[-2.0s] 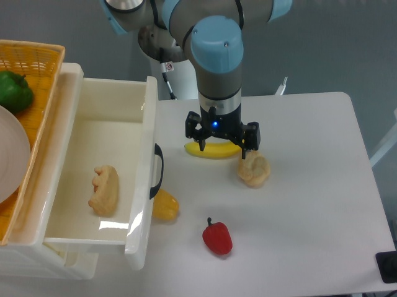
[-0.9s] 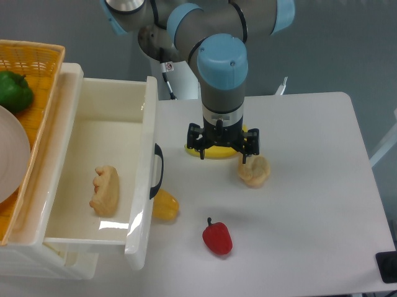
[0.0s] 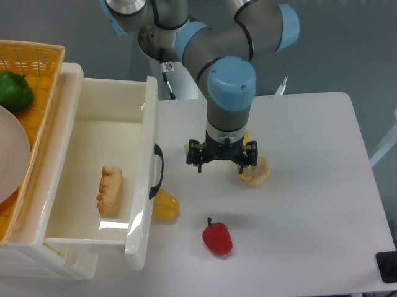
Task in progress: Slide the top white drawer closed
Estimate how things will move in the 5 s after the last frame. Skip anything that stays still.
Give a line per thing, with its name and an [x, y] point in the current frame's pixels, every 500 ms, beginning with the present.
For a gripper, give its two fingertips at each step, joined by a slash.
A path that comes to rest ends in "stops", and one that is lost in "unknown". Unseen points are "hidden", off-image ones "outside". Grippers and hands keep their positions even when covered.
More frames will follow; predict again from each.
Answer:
white drawer with black handle: [104, 168] [104, 168] [104, 168] [104, 168] [104, 168] [102, 168] [94, 168] [86, 167] [75, 166] [64, 165] [54, 165]
long tan bread piece: [110, 192] [110, 192] [110, 192] [110, 192] [110, 192] [108, 192] [100, 191] [91, 191] [80, 190] [69, 189] hidden
gripper: [238, 170]/[201, 169] [235, 182]/[199, 181] [226, 191]/[191, 189] [216, 195]/[182, 192] [210, 196]/[175, 192] [203, 197]/[168, 193] [198, 196]/[162, 191] [189, 197]/[154, 190] [180, 196]/[144, 189] [171, 197]/[135, 188] [160, 197]/[125, 188]

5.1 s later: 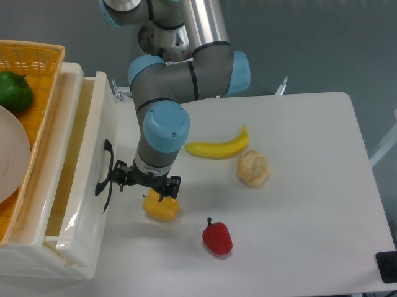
white drawer with black handle: [51, 165] [47, 165] [44, 165] [43, 165] stops
gripper: [159, 198]/[123, 188] [154, 198]/[118, 188] [152, 198]/[116, 188] [151, 197]/[114, 188] [150, 197]/[114, 188] [150, 197]/[113, 188] [148, 197]/[111, 188] [150, 197]/[113, 188] [168, 199]/[131, 191] [232, 185]/[194, 179] [274, 167]/[237, 155]

